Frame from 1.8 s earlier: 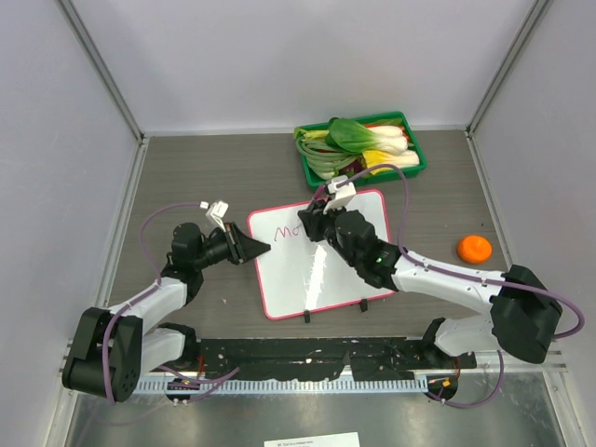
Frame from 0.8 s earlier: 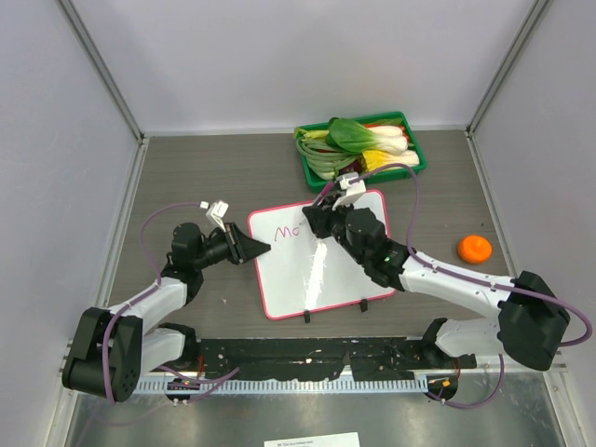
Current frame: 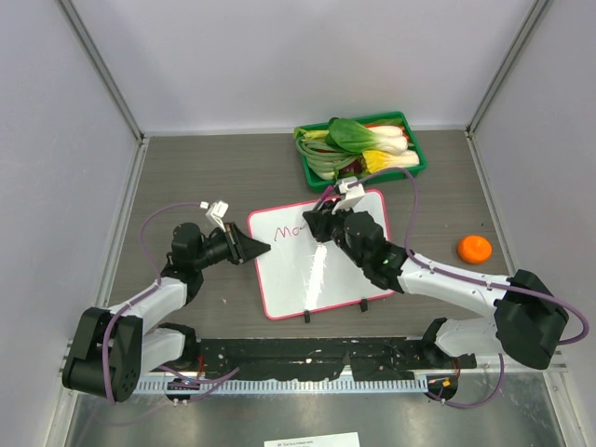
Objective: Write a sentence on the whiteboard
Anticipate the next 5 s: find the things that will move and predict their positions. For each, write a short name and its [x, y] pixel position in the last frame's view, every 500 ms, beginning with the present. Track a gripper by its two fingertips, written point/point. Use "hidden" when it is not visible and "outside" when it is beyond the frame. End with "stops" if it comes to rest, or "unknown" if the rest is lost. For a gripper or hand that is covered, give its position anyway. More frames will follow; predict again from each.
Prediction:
robot's right gripper: [307, 213]/[311, 212] [310, 218]/[313, 217] [310, 214]/[314, 214] [310, 210]/[313, 210] [315, 212]/[319, 211] [313, 214]/[316, 213] [313, 214]/[317, 213] [319, 209]/[322, 209] [316, 207]/[319, 206] [313, 215]/[317, 214] [318, 217]/[321, 216]

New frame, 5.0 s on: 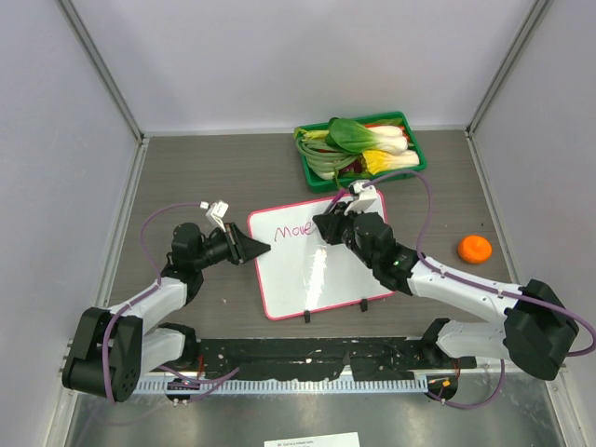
marker with magenta cap: [327, 210] [330, 210] [340, 205] [340, 204] [341, 204] [340, 203] [341, 204] stops
robot's right gripper: [317, 217]/[321, 216] [320, 215]/[324, 215] [326, 209]/[329, 209] [331, 210]/[335, 209] [331, 210]/[335, 210] [330, 207]/[333, 206] [331, 207]/[334, 207] [333, 212]/[337, 212] [333, 212]/[337, 212] [334, 205]/[337, 204] [335, 207]/[339, 207]

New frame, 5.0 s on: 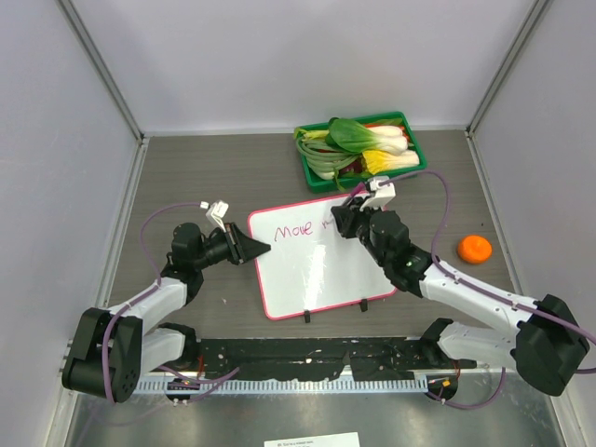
marker with magenta cap: [346, 203] [347, 205] [347, 201] [351, 199] [353, 200] [355, 204] [355, 204] [353, 200] [354, 197] [359, 198] [358, 202]
robot's right gripper: [335, 208]/[339, 208] [337, 211]/[341, 211] [338, 205]/[342, 204] [340, 202]/[344, 202] [343, 205]/[346, 205] [344, 210]/[347, 210] [344, 210]/[347, 210] [341, 201]/[345, 201] [342, 200]/[346, 200] [348, 203]/[351, 203] [347, 205]/[350, 205]

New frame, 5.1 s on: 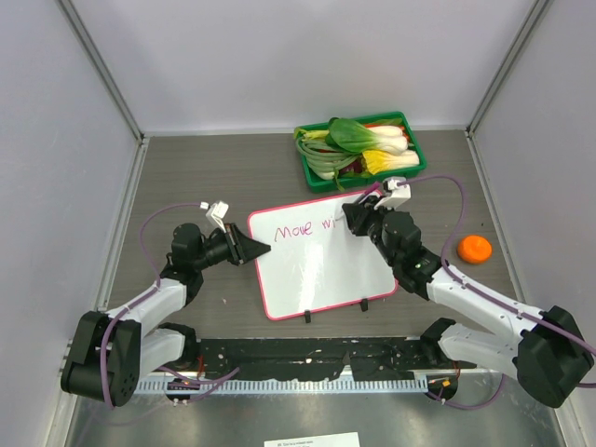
marker with magenta cap: [358, 202] [360, 201] [364, 200] [362, 198] [361, 199] [363, 205] [364, 208] [366, 201] [365, 191] [365, 195] [367, 203]
robot's right gripper: [346, 205]/[350, 205] [350, 204]/[354, 204] [353, 203]/[357, 204] [350, 201]/[354, 201] [350, 203]/[353, 203] [351, 211]/[354, 211] [353, 211]/[356, 212] [356, 204]/[359, 204] [354, 195]/[357, 195] [354, 198]/[358, 199] [357, 208]/[360, 209]

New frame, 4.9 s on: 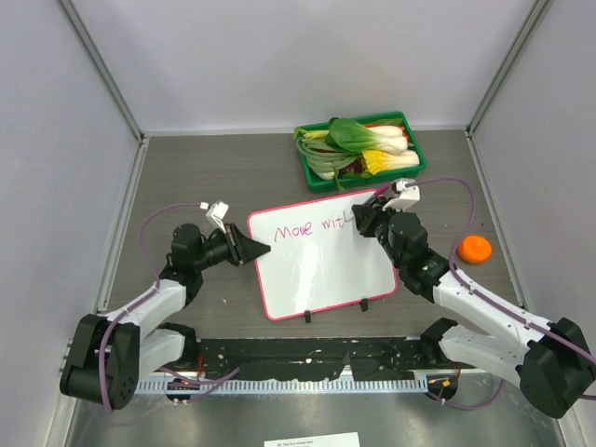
marker with magenta cap: [367, 203] [368, 206] [369, 202] [370, 201] [373, 204] [379, 204] [383, 205] [379, 207] [369, 211] [342, 218] [314, 226]
robot's right gripper: [356, 206]/[360, 207] [357, 210]/[360, 210] [357, 203]/[361, 203] [359, 202]/[362, 203] [361, 209]/[364, 209] [366, 206]/[369, 206] [370, 205]/[373, 206] [365, 209]/[368, 209] [360, 212]/[363, 212] [331, 216]/[334, 216] [300, 232]/[303, 231]

